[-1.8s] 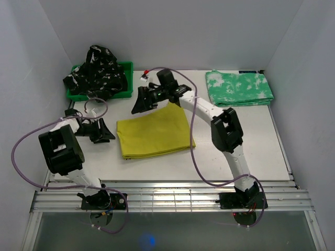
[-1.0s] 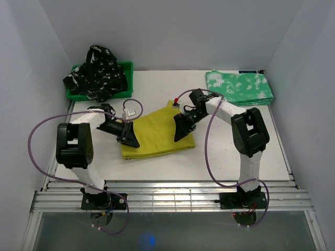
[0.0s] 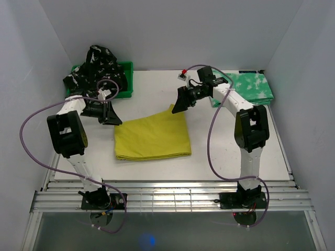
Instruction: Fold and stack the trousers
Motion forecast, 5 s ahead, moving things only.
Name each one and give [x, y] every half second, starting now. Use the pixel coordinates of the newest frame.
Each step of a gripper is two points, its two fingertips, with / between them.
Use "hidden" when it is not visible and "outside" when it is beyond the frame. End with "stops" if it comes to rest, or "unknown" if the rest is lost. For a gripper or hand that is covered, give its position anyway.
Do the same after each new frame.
folded yellow trousers: [154, 136] [154, 130] [154, 124] [154, 123] [154, 123] [152, 121] [152, 121] [154, 120] [163, 115] [171, 111] [189, 106]
robot's left gripper: [120, 124]/[122, 122] [124, 122]/[125, 121] [106, 97]/[119, 98] [104, 121]/[117, 121] [109, 132]/[121, 128] [108, 140]/[119, 133] [117, 141]/[126, 134] [120, 140]/[123, 137] [132, 130]/[135, 129] [148, 110]/[150, 110] [159, 105]/[161, 105]
robot's right gripper: [172, 113]/[177, 110] [171, 115]/[177, 112] [184, 94]/[193, 86] [191, 118]/[203, 114] [180, 135]/[191, 139] [181, 134]/[183, 135] [182, 132]/[182, 132] [182, 131]/[182, 131] [187, 120]/[187, 120] [201, 106]/[201, 106] [218, 108]/[218, 108]

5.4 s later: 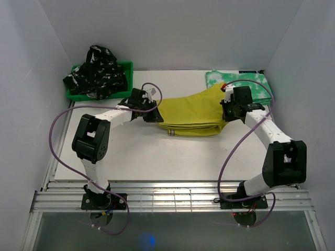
folded yellow trousers: [194, 113] [203, 117] [205, 122] [205, 122] [205, 122] [205, 112] [225, 78] [235, 77] [241, 81] [237, 86] [237, 87]
robot's left gripper: [162, 121]/[163, 120] [172, 113]/[172, 113] [171, 129]/[177, 126] [166, 138]/[177, 135] [175, 135]/[175, 135] [176, 124]/[176, 124] [197, 89]/[198, 89] [213, 95]/[213, 95] [220, 98]/[220, 98] [199, 97]/[209, 97] [163, 86]/[174, 85]
robot's right gripper: [224, 117]/[224, 117] [233, 124]/[233, 124] [234, 137]/[234, 137] [233, 139]/[233, 139] [233, 138]/[233, 138] [233, 116]/[233, 116] [253, 86]/[253, 86] [270, 78]/[270, 78] [274, 85]/[274, 85] [271, 93]/[272, 93] [264, 98]/[280, 98]

